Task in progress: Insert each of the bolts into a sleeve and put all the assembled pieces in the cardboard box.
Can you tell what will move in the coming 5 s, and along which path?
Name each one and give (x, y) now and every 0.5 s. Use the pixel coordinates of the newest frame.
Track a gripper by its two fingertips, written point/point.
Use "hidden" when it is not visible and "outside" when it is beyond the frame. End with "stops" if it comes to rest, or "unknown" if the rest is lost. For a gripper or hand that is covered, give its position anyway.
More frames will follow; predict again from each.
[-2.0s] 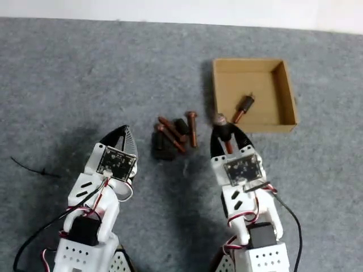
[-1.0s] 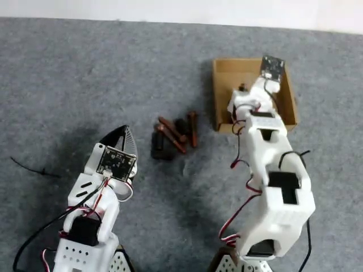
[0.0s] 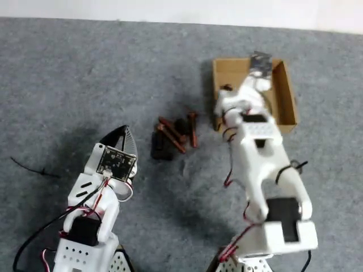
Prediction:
copper bolt: (171, 138) (171, 138) hidden hidden hidden hidden hidden hidden hidden hidden (176, 133)
left gripper: (125, 126)/(128, 127) (124, 125)/(128, 127) (119, 125)/(122, 126) (116, 124)/(119, 125) stops
right gripper: (229, 99)/(246, 101) (182, 123)/(198, 119) (161, 135)/(177, 130) (154, 138)/(171, 133) (148, 137)/(164, 132) (155, 137)/(171, 133) (157, 135)/(172, 131) (157, 132)/(171, 129) (160, 129)/(171, 126) (163, 126)/(174, 123) (175, 120)/(186, 118)

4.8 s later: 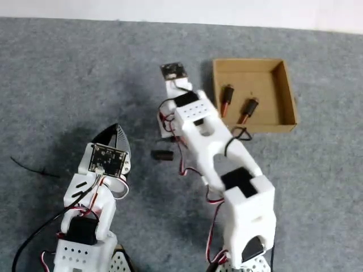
black sleeve: hidden hidden hidden (200, 126) (210, 134) (222, 130) (225, 124) stops
left gripper: (116, 124)/(119, 125) (116, 124)/(119, 125) (117, 124)/(120, 125) (117, 124)/(120, 125) (117, 124)/(120, 125) (117, 124)/(120, 125) (118, 121)/(121, 122) (121, 115)/(126, 116) (124, 109)/(130, 110) (147, 116)/(160, 117) (156, 126)/(172, 125)
right gripper: (170, 121)/(180, 118) (183, 119)/(194, 116) (187, 127)/(199, 123) (192, 123)/(204, 120) (203, 129)/(215, 127) (215, 127)/(228, 125) (218, 120)/(232, 118) stops

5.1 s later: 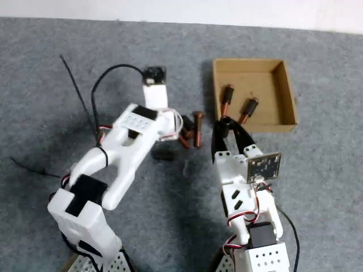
black sleeve: (225, 126) (225, 126) (225, 126) (225, 126) (225, 126) (225, 126) (221, 127) (204, 136) (186, 145) (181, 148) (183, 147)
copper bolt: (176, 133) (176, 133) (175, 133) (173, 134) (172, 135) (157, 134) (153, 124) (156, 124) (159, 125) (164, 127) (170, 129)
left gripper: (157, 128)/(173, 126) (164, 130)/(180, 126) (166, 130)/(178, 127) (167, 130)/(177, 128) (168, 130)/(175, 129) (153, 129)/(161, 129) (149, 120)/(157, 118) (151, 121)/(161, 119) (154, 122)/(164, 120) (158, 124)/(169, 122) (164, 127)/(176, 126)
right gripper: (218, 122)/(231, 120) (218, 122)/(231, 120) (218, 122)/(231, 120) (218, 122)/(231, 120) (218, 122)/(231, 120) (218, 122)/(231, 120) (214, 123)/(228, 121) (196, 133)/(209, 129) (177, 144)/(189, 137) (171, 147)/(183, 140) (174, 146)/(186, 139)

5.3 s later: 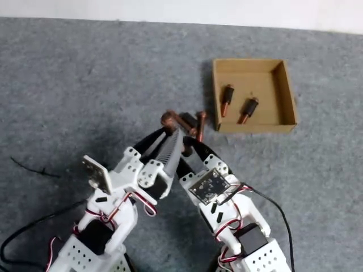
black sleeve: (185, 147) (182, 147) (180, 150) (180, 150) (178, 151) (178, 152) (182, 149) (185, 148) stops
copper bolt: (174, 130) (165, 127) (165, 127) (167, 129) (166, 129) (166, 129) (170, 132) (172, 134) (174, 136) (173, 136) (180, 141)
left gripper: (167, 129)/(179, 128) (158, 122)/(170, 121) (158, 122)/(170, 121) (159, 124)/(171, 123) (159, 123)/(171, 123) (159, 124)/(171, 123) (161, 130)/(175, 128) (162, 134)/(178, 130) (163, 135)/(179, 131) (163, 135)/(179, 132) (170, 137)/(184, 135)
right gripper: (175, 146)/(187, 138) (172, 146)/(185, 139) (170, 149)/(182, 142) (170, 149)/(182, 142) (169, 150)/(181, 143) (169, 151)/(180, 143) (172, 148)/(184, 140) (175, 146)/(187, 139) stops

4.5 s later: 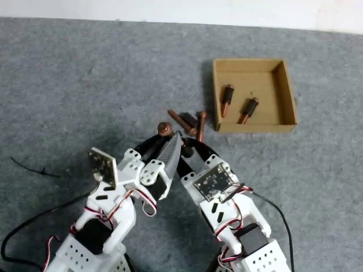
black sleeve: (185, 148) (186, 148) (187, 148) (187, 148) (193, 145) (200, 142) (211, 129) (228, 104) (244, 79) hidden hidden
copper bolt: (173, 136) (180, 141) (186, 148) (188, 149) (194, 146) (202, 143) (213, 131) (229, 107) (244, 83) (245, 104) hidden
left gripper: (163, 135)/(179, 132) (170, 137)/(184, 135) (170, 136)/(194, 138) (150, 128)/(174, 123) (143, 125)/(160, 121) (140, 124)/(148, 123) (138, 124)/(141, 124) stops
right gripper: (176, 146)/(188, 139) (176, 146)/(189, 139) (177, 146)/(190, 138) (177, 146)/(191, 138) (184, 142)/(197, 135) (192, 138)/(205, 132) (203, 127)/(217, 121) (221, 103)/(235, 101) (239, 80)/(252, 80) (241, 100)/(253, 101) (240, 100)/(259, 103)

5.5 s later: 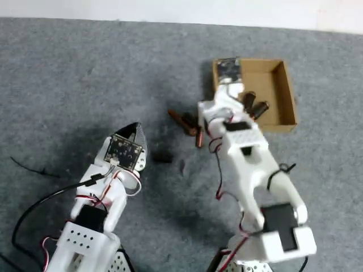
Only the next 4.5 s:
copper bolt: (182, 123) (182, 123) (182, 123) (186, 121) (192, 119) (192, 120) (192, 120) (191, 121) (190, 123) (187, 128)
right gripper: (210, 108)/(228, 106) (192, 117)/(209, 111) (182, 122)/(197, 114) (185, 119)/(199, 113) (189, 116)/(200, 111) (190, 116)/(201, 111) (191, 116)/(202, 112) (190, 116)/(201, 112) (188, 117)/(199, 113) (185, 122)/(197, 118)

